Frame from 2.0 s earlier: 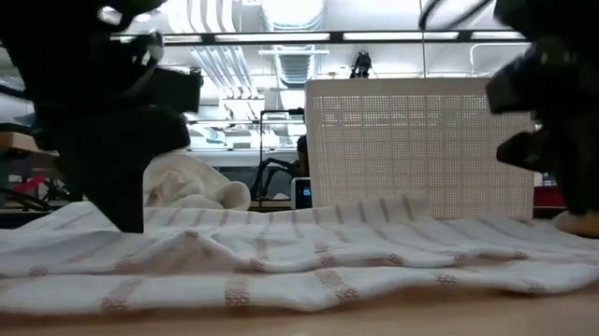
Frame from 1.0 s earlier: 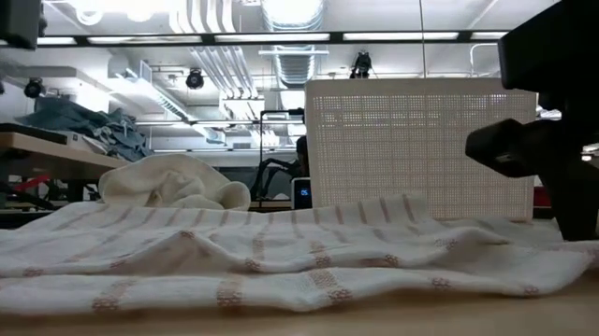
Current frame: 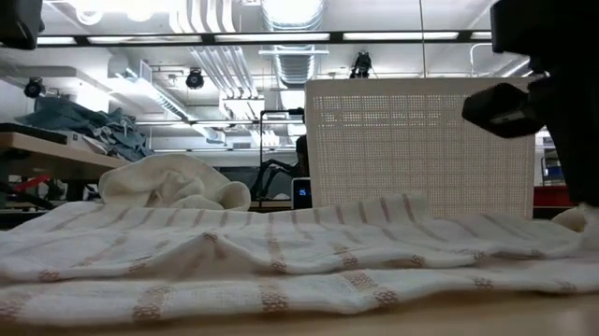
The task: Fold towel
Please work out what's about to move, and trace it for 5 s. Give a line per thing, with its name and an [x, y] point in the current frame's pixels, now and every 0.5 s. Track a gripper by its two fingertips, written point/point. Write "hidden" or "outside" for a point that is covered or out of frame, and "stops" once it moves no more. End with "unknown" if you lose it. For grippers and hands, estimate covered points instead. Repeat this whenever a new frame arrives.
white towel with red stripes: [312, 256] [313, 252] [313, 250] [310, 249] [305, 245] [303, 245] [303, 245] [298, 242] [299, 239] [294, 214] [292, 207]
robot's right gripper: [580, 198]/[580, 198] [560, 125]/[560, 125] [554, 132]/[554, 132] [557, 136]/[557, 136] [556, 136]/[556, 136] [550, 138]/[550, 138] [550, 138]/[550, 138] [550, 137]/[550, 137] [490, 110]/[490, 110] [472, 42]/[472, 42] [471, 26]/[471, 26]

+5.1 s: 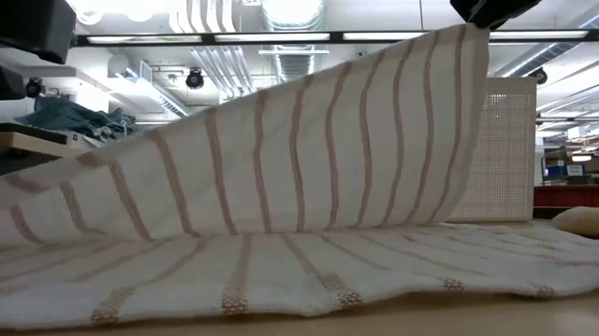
white towel with red stripes: [292, 207] [281, 189] [279, 168] [285, 173] [289, 237] [290, 263] [290, 263] [291, 264] [298, 266] [292, 260] [291, 267]
robot's right gripper: [471, 26]/[471, 26] [492, 26]/[492, 26] outside outside outside outside outside outside outside outside outside

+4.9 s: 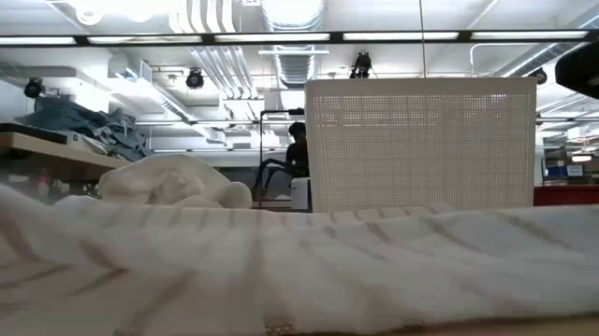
white towel with red stripes: [292, 268] [288, 266] [291, 268] [287, 255] [278, 248] [280, 217] [288, 256] [290, 269] stops
robot's right gripper: outside outside [561, 173]/[561, 173] outside outside outside [463, 115]/[463, 115] [372, 229]/[372, 229] [388, 254]/[388, 254] [379, 217]/[379, 217] [435, 192]/[435, 192]

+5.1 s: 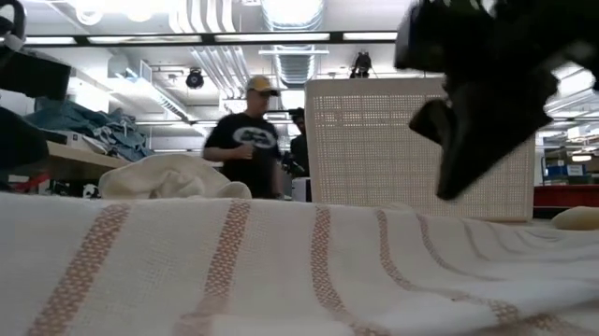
white towel with red stripes: [290, 267] [283, 262] [277, 260] [273, 259] [271, 259] [270, 259] [274, 260] [279, 262] [284, 262] [288, 257] [284, 262]
robot's left gripper: outside outside [40, 265]/[45, 266] [15, 212]/[19, 216] [34, 210]/[38, 213] [37, 217]/[41, 220] [37, 238]/[41, 241] stops
robot's right gripper: [449, 214]/[449, 214] [497, 246]/[497, 246] [465, 202]/[465, 202] [490, 213]/[490, 213] [573, 202]/[573, 202] outside/[548, 197] outside/[568, 287] outside outside outside outside

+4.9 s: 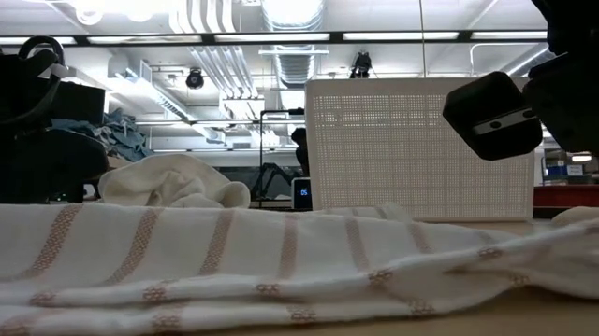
white towel with red stripes: [285, 261] [283, 263] [281, 263] [280, 263] [287, 263] [298, 265] [303, 267] [304, 268] [304, 268] [299, 266] [290, 262]
robot's left gripper: [36, 241]/[41, 244] [36, 241]/[41, 244] [36, 241]/[41, 244] [37, 241]/[41, 244] [22, 241]/[26, 244] [13, 236]/[18, 239] [19, 220]/[23, 223] [19, 224]/[24, 226] [26, 224]/[30, 226] [34, 222]/[39, 225] [34, 227]/[39, 229]
robot's right gripper: outside outside outside outside outside outside outside outside [510, 192]/[496, 189] [472, 245]/[472, 245] [496, 212]/[496, 212]

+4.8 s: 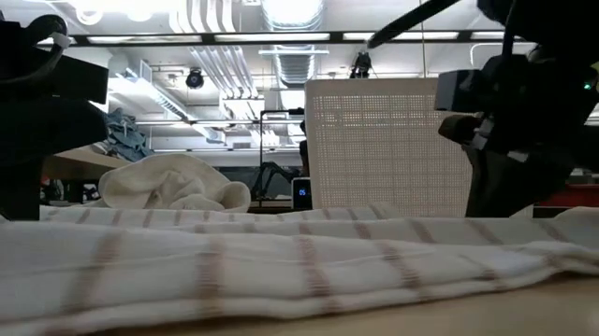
white towel with red stripes: [290, 262] [290, 262] [297, 268] [299, 270] [294, 268] [290, 267] [290, 267] [290, 267] [292, 269] [294, 271] [297, 273]
robot's left gripper: [34, 224]/[38, 226] [77, 257]/[80, 258] [76, 261]/[78, 261] [188, 205]/[190, 200] [178, 214]/[180, 209] [202, 209]/[205, 207] [233, 186]/[235, 181] [246, 294]/[249, 294] [241, 284]/[242, 283] [220, 294]/[221, 292] [210, 266]/[210, 264]
robot's right gripper: [469, 230]/[469, 230] [537, 219]/[537, 219] [597, 220]/[597, 220] [498, 203]/[498, 203] [450, 239]/[450, 239] [444, 202]/[444, 202] [416, 227]/[416, 227] [377, 216]/[377, 216] [369, 222]/[369, 222] [386, 235]/[386, 235] [385, 190]/[385, 190]

